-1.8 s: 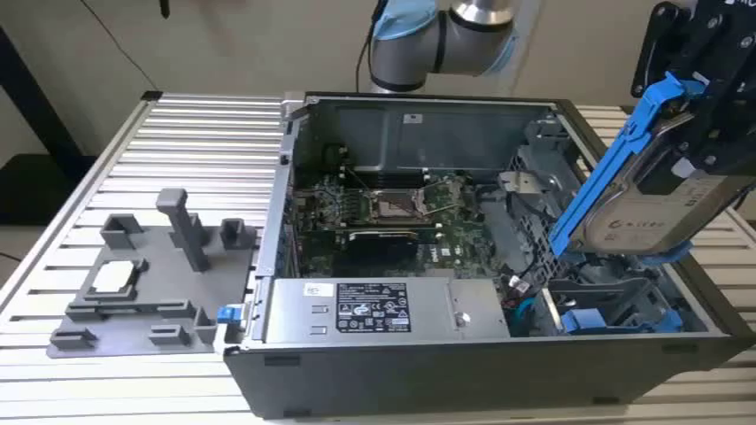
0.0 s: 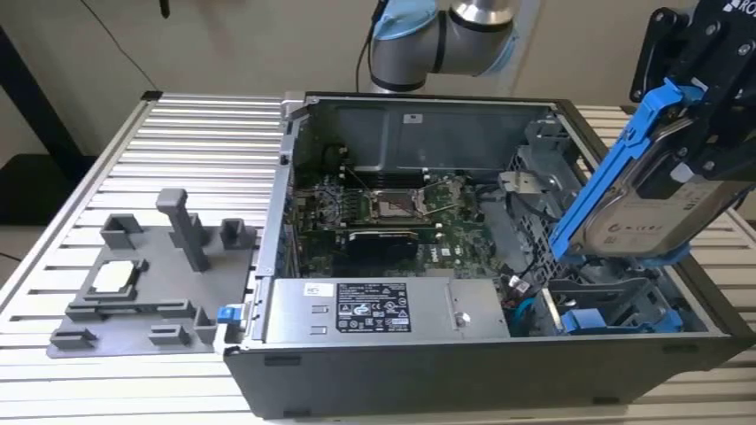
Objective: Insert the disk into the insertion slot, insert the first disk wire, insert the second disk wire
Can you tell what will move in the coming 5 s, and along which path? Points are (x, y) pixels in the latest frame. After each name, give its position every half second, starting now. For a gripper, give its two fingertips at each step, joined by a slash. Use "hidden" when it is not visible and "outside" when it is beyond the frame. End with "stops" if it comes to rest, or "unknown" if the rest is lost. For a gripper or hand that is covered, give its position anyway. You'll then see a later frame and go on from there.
hard disk in blue caddy: (666, 181) (666, 184) (667, 189) (667, 196) (668, 204) (668, 211) (668, 219) (666, 226) (664, 232) (662, 237) (660, 242)
gripper: (633, 174)/(650, 196) (633, 177)/(651, 199) (635, 181)/(653, 203) (635, 187)/(653, 209) (636, 193)/(654, 215) (637, 200)/(655, 222) (635, 208)/(653, 230) (633, 216)/(651, 238) (630, 222)/(647, 245) (629, 226)/(646, 248) (631, 229)/(648, 251)

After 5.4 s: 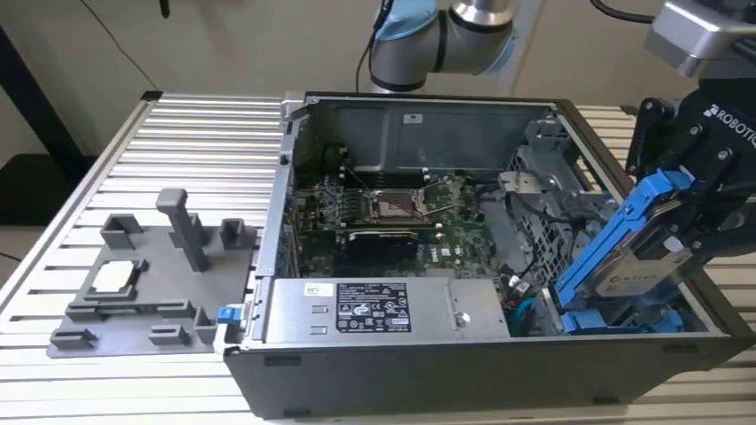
hard disk in blue caddy: (659, 246) (655, 249) (652, 250) (648, 250) (644, 252) (640, 257) (636, 261) (635, 263) (633, 266) (628, 272) (617, 285)
gripper: (631, 233)/(647, 255) (627, 238)/(643, 260) (624, 240)/(639, 261) (620, 238)/(635, 259) (617, 241)/(632, 262) (612, 246)/(626, 267) (607, 253)/(620, 273) (605, 255)/(618, 276) (604, 256)/(617, 277) (601, 260)/(614, 281) (599, 262)/(612, 283)

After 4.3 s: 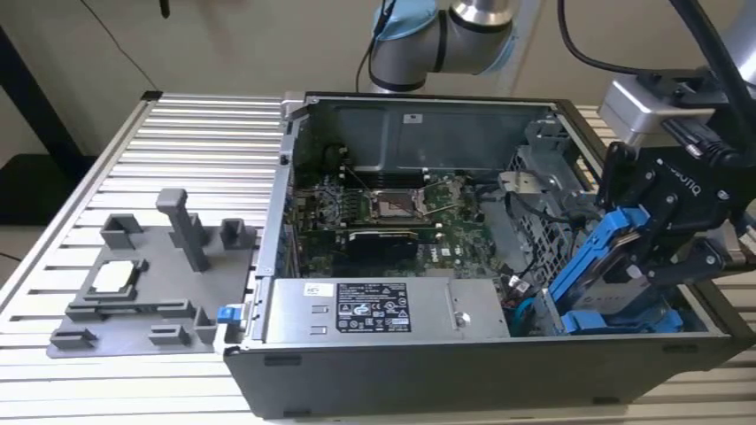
hard disk in blue caddy: (632, 267) (621, 280) (610, 293) (600, 305) (595, 311) stops
gripper: (602, 258)/(616, 279) (599, 262)/(612, 283) (599, 262)/(613, 283) (597, 258)/(615, 286) (603, 251)/(621, 279) (612, 249)/(631, 276) (627, 247)/(648, 274) (640, 244)/(662, 272) (640, 244)/(662, 271) (644, 243)/(667, 270) (646, 240)/(669, 267)

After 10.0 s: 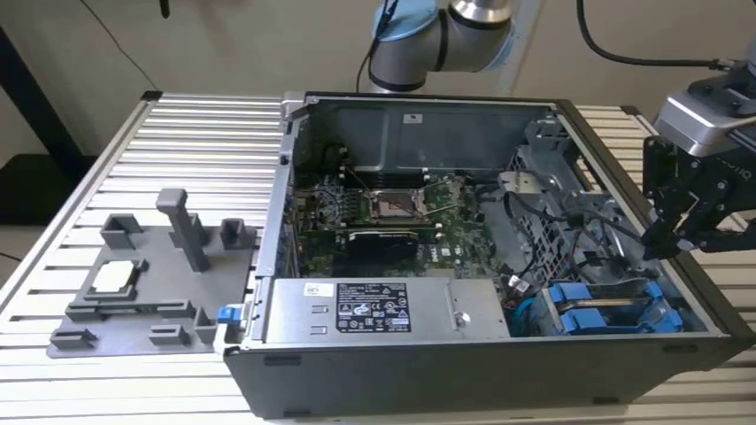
gripper: (651, 239)/(667, 255) (655, 244)/(662, 251) (654, 244)/(661, 251) (649, 247)/(656, 254) (644, 251)/(651, 258) (642, 257)/(649, 264) (643, 260)/(650, 267) (643, 260)/(650, 267) (637, 252)/(644, 260) (637, 256)/(643, 264) (635, 260)/(641, 267)

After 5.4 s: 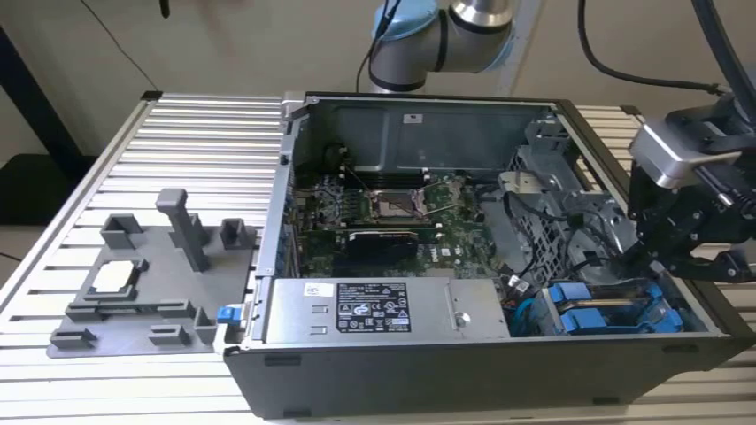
gripper: (633, 263)/(639, 271) (633, 269)/(639, 277) (632, 271)/(637, 279) (630, 272)/(636, 280) (630, 273)/(635, 281) (630, 274)/(635, 282) (631, 275)/(635, 283) (629, 278)/(634, 286) (629, 283)/(634, 291) (627, 285)/(633, 296) (626, 278)/(638, 299)

